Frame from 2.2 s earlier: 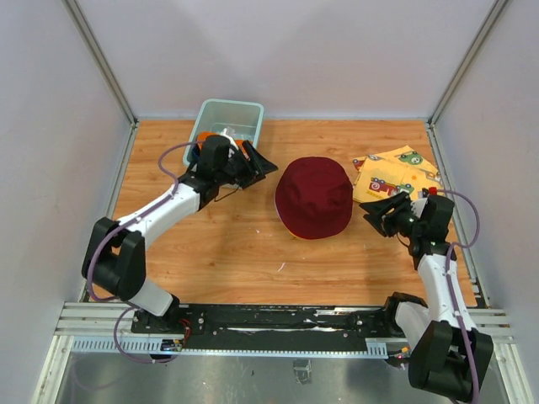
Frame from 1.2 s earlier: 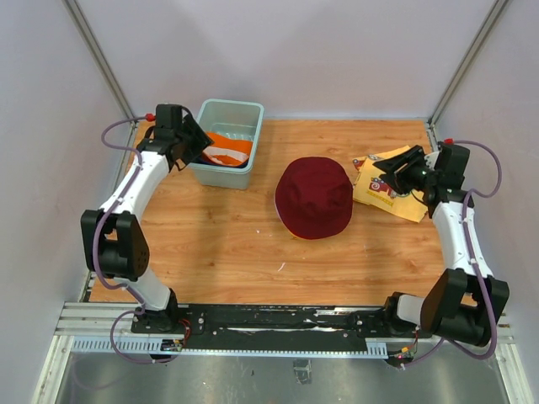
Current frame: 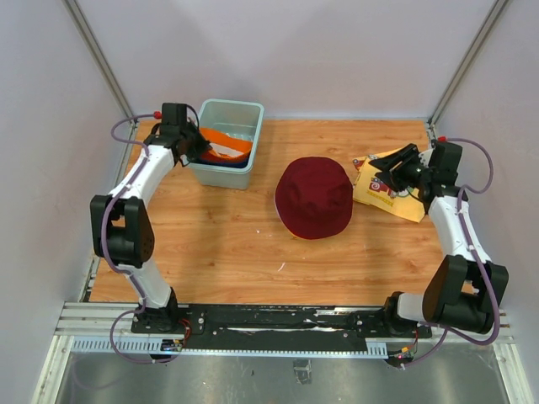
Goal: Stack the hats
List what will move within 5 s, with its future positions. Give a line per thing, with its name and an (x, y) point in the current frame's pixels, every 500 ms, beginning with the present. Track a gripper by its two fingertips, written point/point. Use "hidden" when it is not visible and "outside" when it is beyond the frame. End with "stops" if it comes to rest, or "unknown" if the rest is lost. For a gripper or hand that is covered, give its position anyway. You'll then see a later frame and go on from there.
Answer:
orange bucket hat: (224, 146) (253, 133) (281, 120) (308, 112) (321, 122) (308, 118) (306, 115) (309, 135) (313, 156) (315, 175) (317, 190)
robot's left gripper: (209, 146)/(209, 146) (216, 89)/(216, 89) (245, 78)/(245, 78) (304, 102)/(304, 102) (305, 120)/(305, 120) (295, 113)/(295, 113) (292, 121)/(292, 121) (293, 153)/(293, 153) (297, 182)/(297, 182) (301, 210)/(301, 210) (290, 219)/(298, 229)
robot's right gripper: (370, 162)/(375, 173) (366, 156)/(371, 166) (367, 129)/(373, 138) (352, 90)/(353, 102) (344, 78)/(340, 90) (330, 91)/(327, 102) (326, 105)/(326, 105) (333, 142)/(333, 142) (333, 173)/(333, 173) (339, 192)/(339, 193) (344, 200)/(344, 200)

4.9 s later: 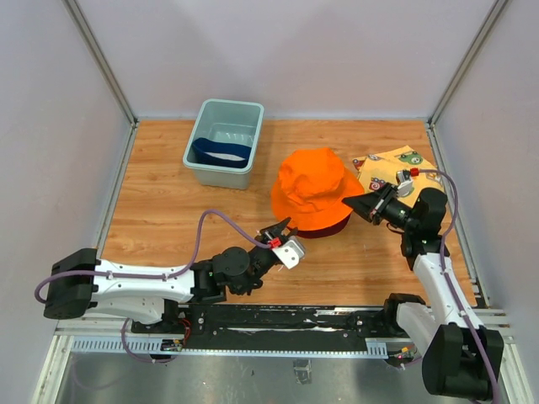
robot's left gripper: (292, 219)/(298, 226) (269, 215)/(287, 229) (253, 191)/(274, 193) (259, 188)/(276, 184) (270, 185)/(284, 178) (272, 184)/(283, 175) (278, 187)/(285, 179) (281, 186)/(281, 186) (278, 188)/(278, 188) stops
robot's right gripper: (344, 200)/(344, 200) (345, 201)/(345, 202) (346, 202)/(347, 204) (347, 207)/(348, 208) (347, 208)/(347, 209) (349, 206)/(349, 208) (349, 206)/(349, 207) (349, 205)/(349, 206) (352, 203)/(353, 207) (355, 200)/(355, 201) (353, 205)/(353, 205)

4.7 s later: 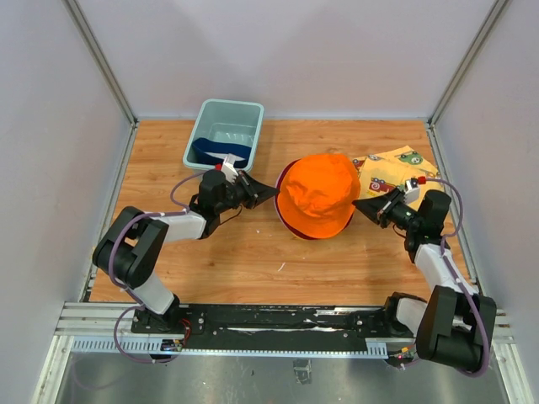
robot's left gripper: (277, 190)/(277, 190) (277, 190)/(277, 190) (277, 190)/(277, 190) (277, 189)/(277, 189) (279, 189)/(279, 189) (280, 185)/(280, 185) (285, 180)/(285, 180) stops
robot's right gripper: (354, 202)/(354, 202) (349, 205)/(349, 205) (347, 206)/(347, 206) (347, 206)/(347, 206) (349, 206)/(352, 212) (368, 184)/(372, 192) (365, 168)/(367, 178) (353, 165)/(355, 173) (351, 177)/(351, 177) (350, 186)/(350, 187) (357, 185)/(359, 192)

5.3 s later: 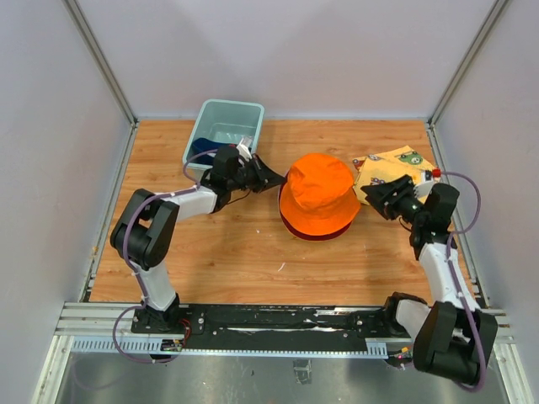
robot's left gripper: (285, 180)/(285, 180) (282, 184)/(282, 184) (282, 183)/(282, 183) (283, 182)/(283, 182) (283, 182)/(283, 182) (275, 183)/(281, 179) (271, 169)/(281, 163) (226, 133)/(241, 123) (200, 163)/(212, 148) (204, 157)/(213, 144) (213, 153)/(215, 151)
robot's right gripper: (363, 187)/(366, 196) (357, 207)/(360, 216) (347, 211)/(347, 212) (345, 217)/(345, 217) (345, 215)/(345, 215) (351, 208)/(354, 215) (355, 209)/(360, 217) (359, 197)/(365, 205) (361, 186)/(368, 194) stops

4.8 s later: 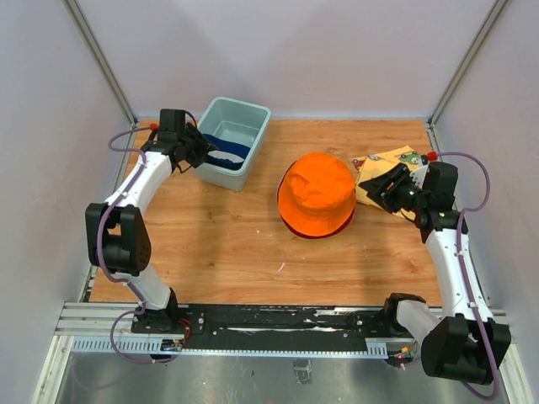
navy blue bucket hat: (221, 152) (221, 151) (215, 111) (258, 85) (296, 94) (301, 110) (305, 108) (304, 119) (303, 120) (301, 124) (305, 137)
robot's left gripper: (209, 156)/(215, 147) (216, 146)/(216, 146) (211, 81)/(211, 81) (253, 63)/(253, 63) (298, 80)/(298, 80) (310, 91)/(310, 91) (312, 88)/(312, 88) (315, 98)/(315, 98) (282, 100)/(282, 100) (288, 128)/(288, 128) (304, 156)/(304, 156)
robot's right gripper: (361, 184)/(367, 193) (361, 184)/(367, 192) (364, 180)/(370, 189) (371, 151)/(379, 160) (362, 72)/(362, 87) (325, 42)/(321, 60) (311, 47)/(311, 67) (299, 67)/(301, 73) (305, 80)/(305, 81) (317, 119)/(317, 119) (333, 148)/(333, 148)

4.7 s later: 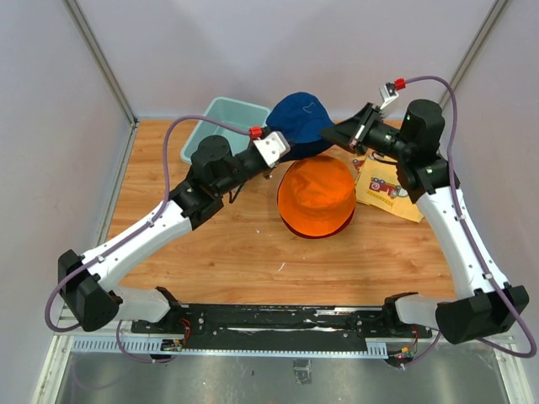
navy blue bucket hat: (300, 126) (310, 146) (312, 167) (312, 178) (312, 182) (312, 184) (312, 185) (312, 186) (313, 186) (317, 188) (318, 190)
robot's left gripper: (293, 140)/(293, 140) (307, 173)/(307, 173) (312, 199)/(312, 199) (312, 217)/(312, 217) (315, 224)/(315, 224) (316, 226)/(316, 226) (317, 227)/(317, 227) (317, 227)/(317, 227) (322, 229)/(322, 229) (319, 224)/(320, 226) (306, 213)/(315, 233)
robot's right gripper: (322, 131)/(322, 131) (336, 164)/(336, 164) (340, 189)/(340, 190) (346, 196)/(353, 201) (349, 192)/(358, 200) (352, 180)/(357, 187) (351, 176)/(355, 182) (349, 179)/(352, 185) (352, 180)/(352, 180) (359, 181)/(359, 181) (360, 185)/(360, 186)

